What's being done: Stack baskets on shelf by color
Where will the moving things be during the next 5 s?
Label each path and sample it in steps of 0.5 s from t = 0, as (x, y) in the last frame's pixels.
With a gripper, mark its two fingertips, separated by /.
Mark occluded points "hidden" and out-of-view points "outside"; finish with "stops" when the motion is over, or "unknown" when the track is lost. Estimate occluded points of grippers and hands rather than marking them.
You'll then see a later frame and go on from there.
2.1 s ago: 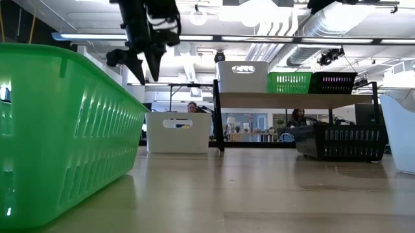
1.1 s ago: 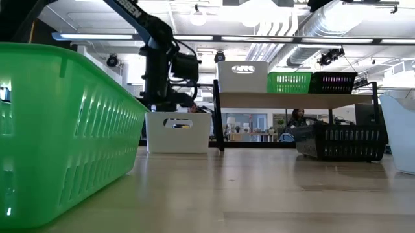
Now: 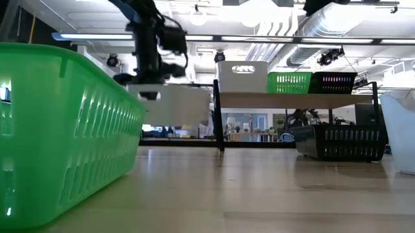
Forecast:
white plastic bin: (169, 106) (163, 50) (181, 4) (197, 6) (213, 9) (230, 12) (224, 19) (232, 26) (233, 32) (233, 32) (237, 32)
robot's left gripper: (149, 109)/(149, 109) (152, 64)/(152, 64) (172, 21)/(172, 21) (180, 2)/(180, 2) (195, 19)/(195, 19) (211, 31)/(211, 31) (204, 37)/(204, 37) (212, 47)/(212, 47) (212, 46)/(212, 46) (213, 43)/(213, 43) (215, 41)/(215, 41)
robot's right gripper: (305, 11)/(307, 15) (303, 17)/(305, 20) (303, 17)/(305, 20) (305, 18)/(307, 21) (312, 21)/(314, 23) (315, 23)/(317, 24) (315, 23)/(317, 25) (314, 23)/(316, 24) outside outside/(256, 5) (253, 19)/(261, 24)

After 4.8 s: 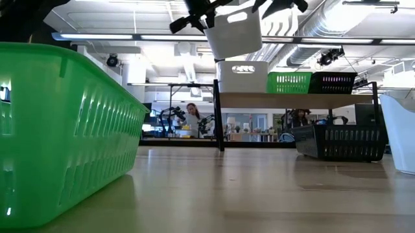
white plastic bin: (233, 32) (241, 32) (249, 31) (253, 31) (253, 30) (252, 30) (248, 36) (244, 42) (243, 49) (243, 56) (243, 60)
robot's left gripper: (214, 42)/(214, 42) (215, 41)/(215, 41) (218, 39)/(222, 37) (221, 32)/(230, 26) (219, 28)/(227, 22) (203, 29)/(209, 26) (183, 14)/(188, 11) (171, 1)/outside outside stops
robot's right gripper: (253, 13)/(260, 18) (259, 27)/(260, 28) (261, 20)/(261, 20) (266, 23)/(267, 23) (269, 28)/(269, 28) (268, 21)/(268, 21) (261, 25)/(261, 25) (259, 44)/(259, 44) (261, 50)/(261, 50) (260, 57)/(260, 57) (261, 58)/(261, 58)

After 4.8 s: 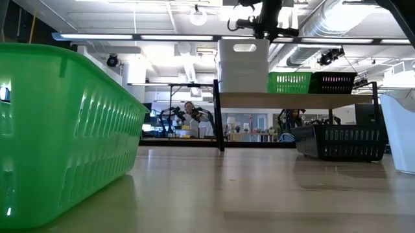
white plastic bin: (243, 58) (243, 63) (243, 68) (243, 70) (245, 70) (245, 69) (244, 65) (247, 62) (248, 66) (246, 68) (246, 69)
robot's right gripper: (260, 58)/(260, 58) (259, 58)/(259, 58) (256, 57)/(261, 58) (257, 60)/(263, 60) (257, 61)/(262, 62) (257, 61)/(257, 61) (257, 56)/(257, 56) (264, 58)/(264, 58) (260, 67)/(260, 67) (257, 66)/(257, 66) (252, 65)/(255, 66)

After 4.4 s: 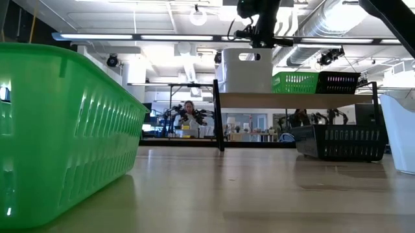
robot's left gripper: outside outside outside outside (156, 5)/(162, 3) (151, 36)/(157, 36) (141, 48)/(147, 48) (134, 51)/(140, 51) stops
robot's right gripper: (257, 66)/(257, 66) (253, 65)/(255, 66) (253, 65)/(260, 66) (263, 53)/(269, 55) (267, 48)/(272, 49) (275, 53)/(279, 54) (272, 52)/(277, 53) (266, 40)/(270, 41) (293, 33)/(297, 34) (281, 57)/(287, 59) (270, 72)/(276, 74)

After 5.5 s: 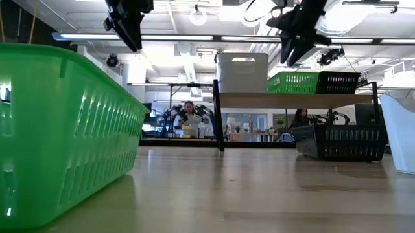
robot's left gripper: (135, 51)/(139, 50) (135, 51)/(139, 50) (135, 51)/(139, 50) (135, 51)/(139, 50) (135, 51)/(139, 50) (131, 55)/(133, 51) (106, 55)/(105, 47) (76, 53)/(77, 43) (55, 61)/(66, 57) (32, 102)/(47, 101) (27, 140)/(43, 138)
robot's right gripper: (282, 63)/(289, 65) (291, 71)/(298, 72) (285, 73)/(292, 75) (282, 72)/(289, 74) (287, 57)/(294, 60) (300, 38)/(306, 42) (323, 23)/(327, 31) outside outside outside outside/(297, 6)

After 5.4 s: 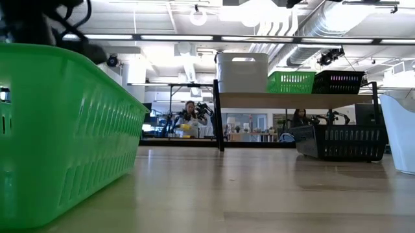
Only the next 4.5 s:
small green basket: hidden (128, 47) (162, 12) (168, 19) (170, 48) (175, 63) (185, 55) (195, 63) (196, 66) (200, 74)
robot's left gripper: (63, 122)/(64, 122) (118, 62)/(119, 62) (151, 25)/(152, 24) (156, 29)/(156, 28) (156, 58)/(157, 58) (154, 74)/(155, 74) (165, 69)/(165, 69) (173, 65)/(173, 65) (172, 65)/(176, 63) (167, 70)/(178, 61)
robot's right gripper: outside/(289, 4) outside outside outside outside (196, 9)/(195, 22) (188, 19)/(188, 30) (197, 54)/(198, 59) (198, 52)/(198, 52) (212, 54)/(212, 54)

